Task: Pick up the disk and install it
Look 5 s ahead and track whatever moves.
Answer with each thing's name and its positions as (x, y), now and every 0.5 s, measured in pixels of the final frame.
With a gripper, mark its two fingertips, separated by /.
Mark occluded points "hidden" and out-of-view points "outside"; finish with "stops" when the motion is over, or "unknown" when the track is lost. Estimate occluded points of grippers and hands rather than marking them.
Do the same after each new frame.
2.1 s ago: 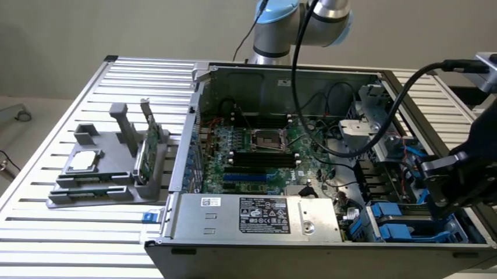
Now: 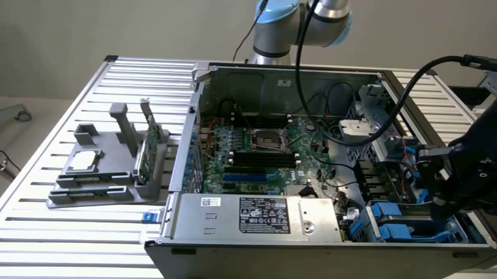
gripper: (438, 213)/(438, 213) (438, 213)/(438, 213) (439, 214)/(438, 214) (439, 214)/(438, 214) (448, 220)/(430, 210) (451, 223)/(428, 208) (449, 225)/(427, 209) (445, 227)/(424, 210) (442, 227)/(422, 211) (439, 226)/(420, 209) (437, 223)/(418, 206)

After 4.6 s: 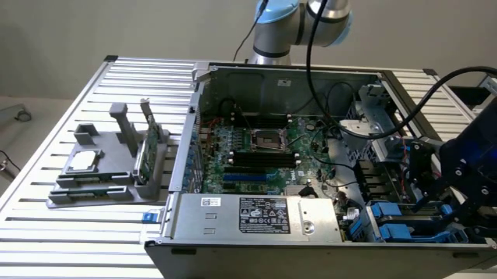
gripper: (439, 225)/(420, 209) (436, 222)/(418, 205) (433, 216)/(416, 200) (432, 212)/(415, 195) (433, 208)/(416, 192) (434, 205)/(417, 189) (433, 200)/(423, 191) (437, 197)/(431, 191) (442, 197)/(436, 191) stops

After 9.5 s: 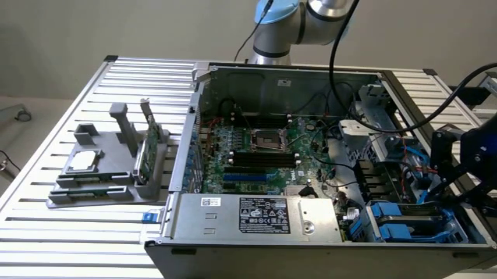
gripper: (448, 205)/(436, 193) (448, 204)/(436, 193) (446, 202)/(434, 191) (444, 199)/(432, 188) (443, 198)/(432, 187) (443, 197)/(432, 187) (440, 194)/(436, 190) (438, 194)/(434, 190) (431, 193)/(427, 189) (424, 192)/(421, 188) (421, 191)/(417, 188)

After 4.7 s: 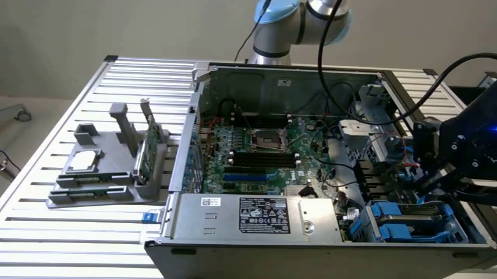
gripper: (422, 192)/(419, 188) (420, 191)/(417, 188) (420, 190)/(417, 186) (424, 188)/(420, 184) (426, 190)/(423, 186) (429, 193)/(425, 189) (430, 195)/(426, 191) (430, 196)/(427, 192) (431, 198)/(428, 193) (433, 201)/(430, 197) (434, 205)/(431, 200)

